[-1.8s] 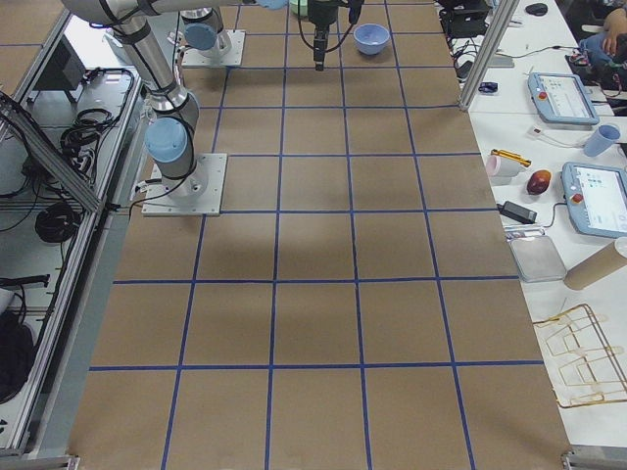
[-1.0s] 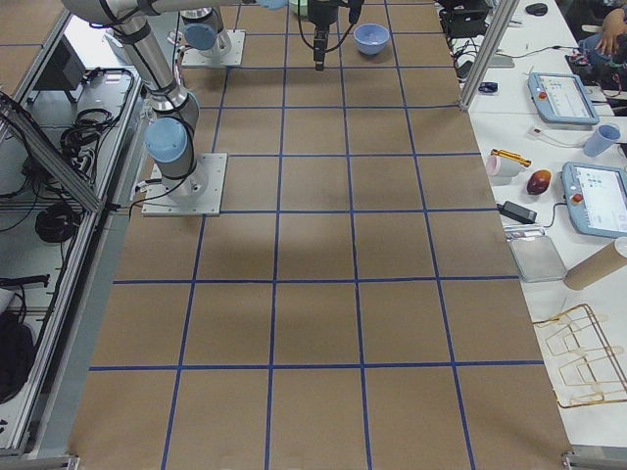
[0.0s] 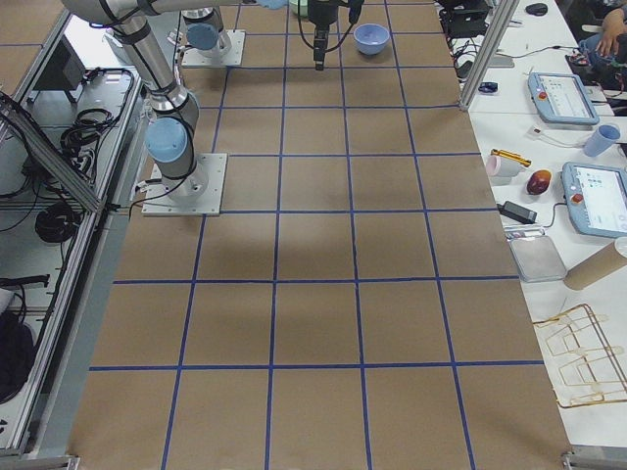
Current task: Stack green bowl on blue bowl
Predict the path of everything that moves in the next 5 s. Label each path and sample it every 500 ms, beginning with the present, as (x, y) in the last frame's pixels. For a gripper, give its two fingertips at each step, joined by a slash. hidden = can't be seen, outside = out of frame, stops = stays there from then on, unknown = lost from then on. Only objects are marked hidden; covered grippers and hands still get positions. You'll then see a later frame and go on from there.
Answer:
robot's left gripper: outside outside outside outside outside outside outside/(301, 0) outside/(299, 5) (299, 3)/(298, 8) stops

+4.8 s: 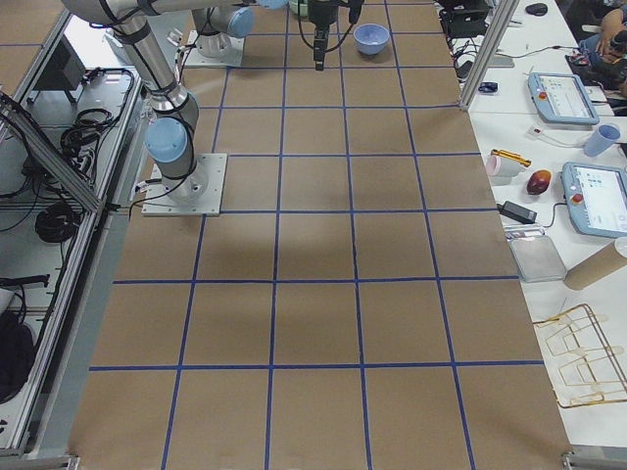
green bowl: (305, 6) (304, 5) (304, 5) (304, 5) (304, 4) hidden hidden hidden hidden hidden (367, 1)
robot's left gripper: (298, 5)/(298, 10) (298, 8)/(298, 11) (298, 10)/(298, 11) (298, 9)/(298, 10) (299, 8)/(298, 8) (298, 7)/(298, 8) (302, 1)/(302, 2) outside outside outside outside/(356, 0)

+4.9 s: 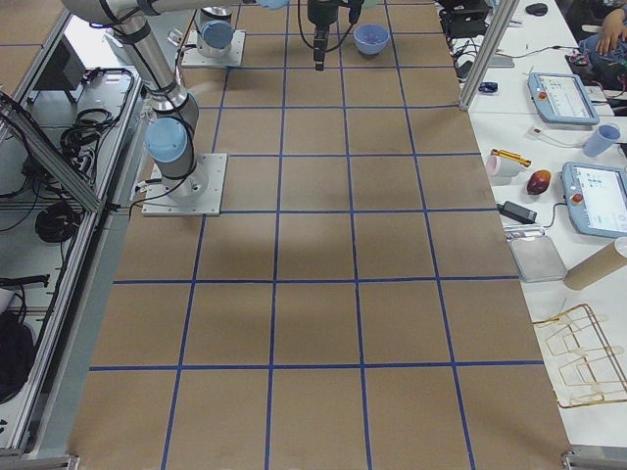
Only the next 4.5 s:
green bowl: (366, 0) (369, 6) (372, 11) (375, 17) (374, 20) (372, 26) (371, 33) stops
robot's left gripper: outside (358, 7)/(359, 8) (361, 12)/(361, 13) (362, 21)/(363, 22) (362, 24)/(363, 25) (360, 20)/(363, 24) (355, 3)/(361, 10) outside outside outside

